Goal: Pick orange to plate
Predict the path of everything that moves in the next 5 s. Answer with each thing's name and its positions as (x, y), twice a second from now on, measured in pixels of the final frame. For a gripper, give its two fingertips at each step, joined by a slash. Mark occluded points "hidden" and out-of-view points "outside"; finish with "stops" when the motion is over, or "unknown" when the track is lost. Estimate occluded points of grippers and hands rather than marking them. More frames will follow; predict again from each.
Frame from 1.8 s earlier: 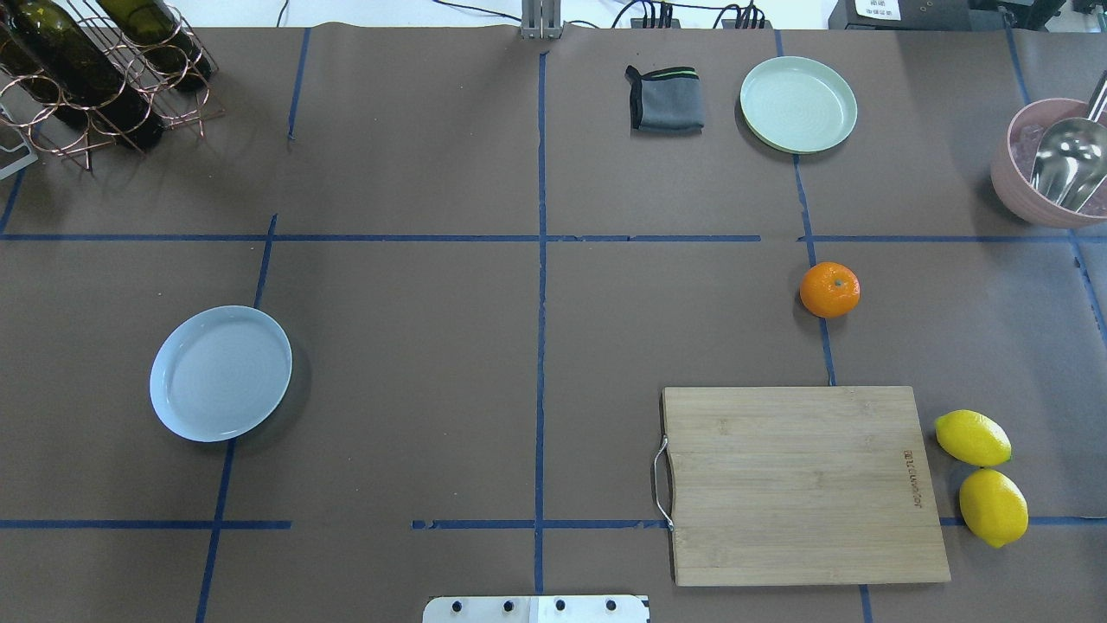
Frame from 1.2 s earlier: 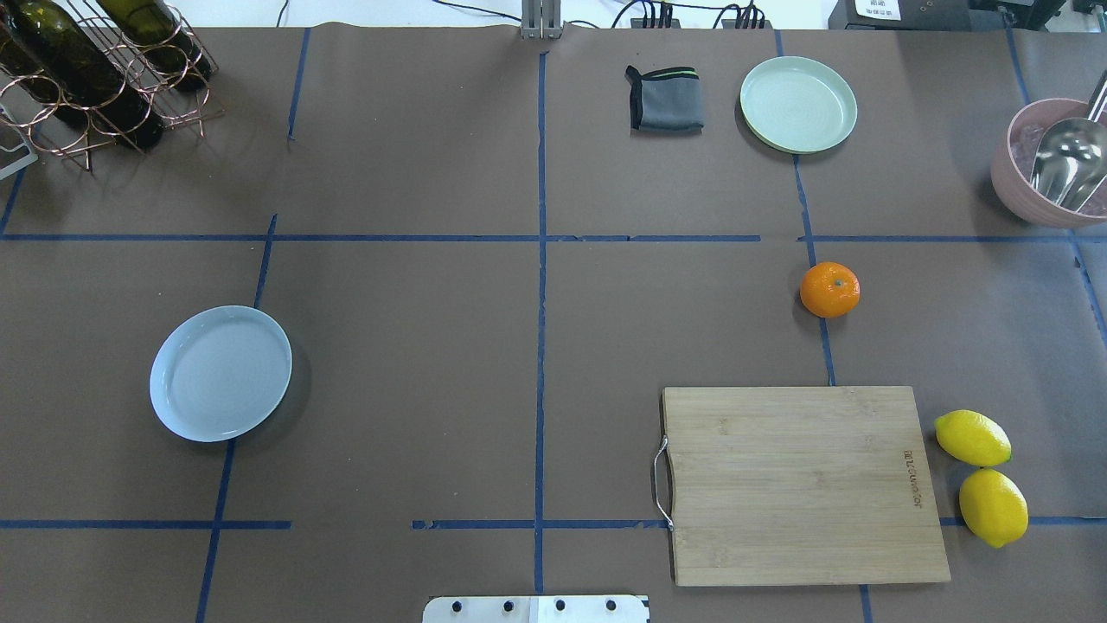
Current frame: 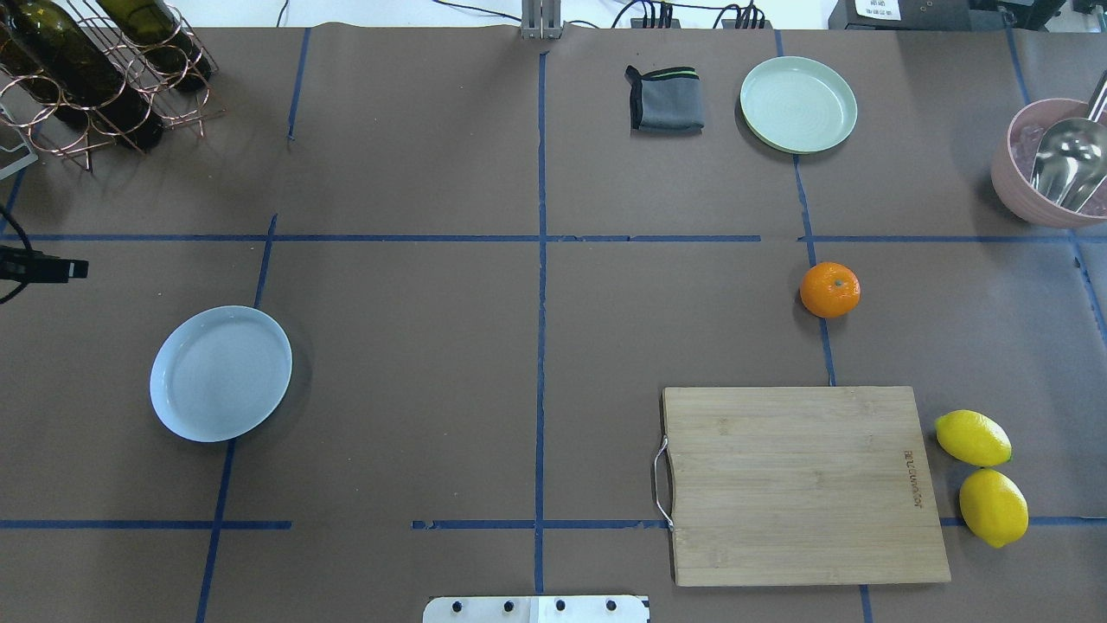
light blue plate: (221, 372) (221, 372) (221, 372) (221, 372) (228, 374) (272, 349) (380, 300) (509, 263) (543, 278) (543, 287) (543, 287)
robot's left gripper: (52, 261)/(100, 272) (143, 323)/(180, 325) (158, 339)/(193, 341) (173, 345)/(194, 346) (185, 348)/(194, 349) (215, 334)/(216, 334) (331, 281)/(332, 281) (455, 258)/(457, 257) (485, 277)/(487, 277) (474, 282)/(496, 281) (385, 250)/(445, 259)

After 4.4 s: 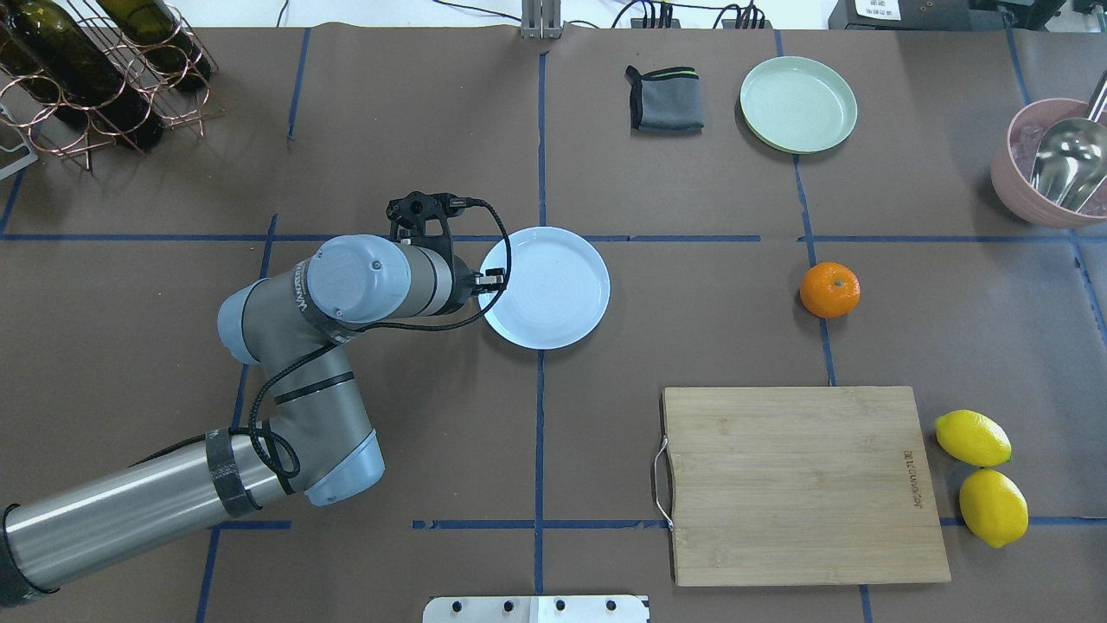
orange: (830, 289) (830, 289) (830, 289) (830, 289) (830, 289) (830, 289) (830, 289) (830, 289) (830, 289) (829, 289) (749, 261)
robot's left gripper: (481, 283)/(491, 282) (416, 262)/(475, 267) (206, 192)/(269, 206) outside/(5, 184) outside outside stops
robot's right gripper: outside outside outside (1086, 213)/outside (970, 207)/(1027, 186) (878, 251)/(940, 236) (807, 290)/(868, 280) (800, 298)/(861, 287) (802, 300)/(862, 288) (795, 295)/(850, 283) (748, 270)/(798, 262)

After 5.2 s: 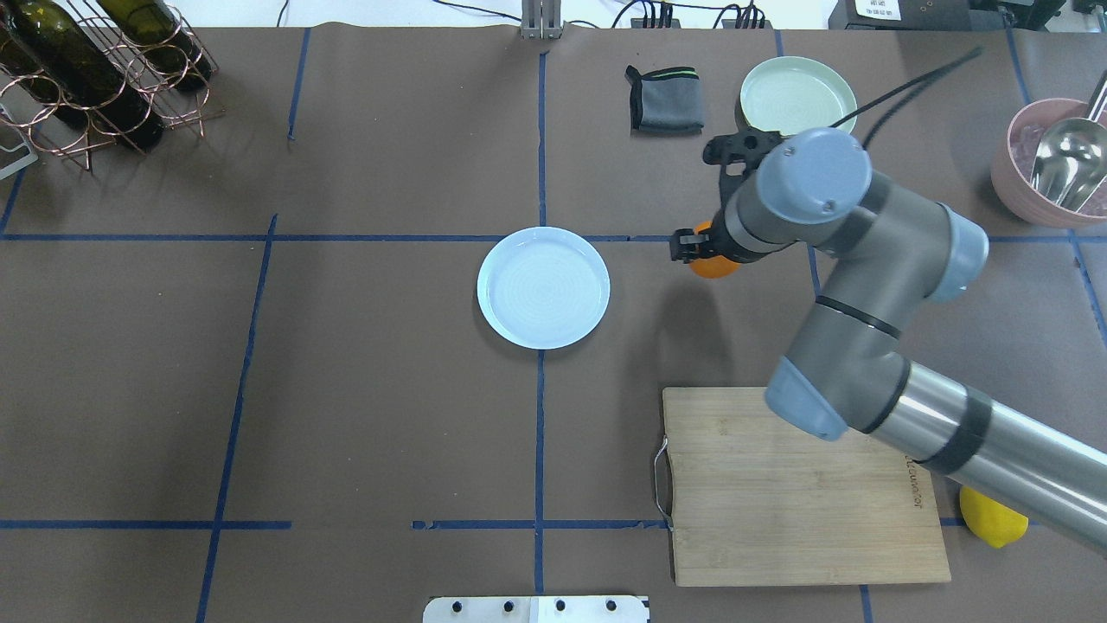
orange: (714, 249) (577, 244) (546, 269) (542, 280) stops
robot's right gripper: (685, 254)/(738, 249) (545, 244)/(597, 247) (525, 270)/(575, 275) (510, 271)/(572, 277) (539, 206)/(605, 211) (787, 119)/(855, 106) (1069, 124)/outside outside outside outside outside

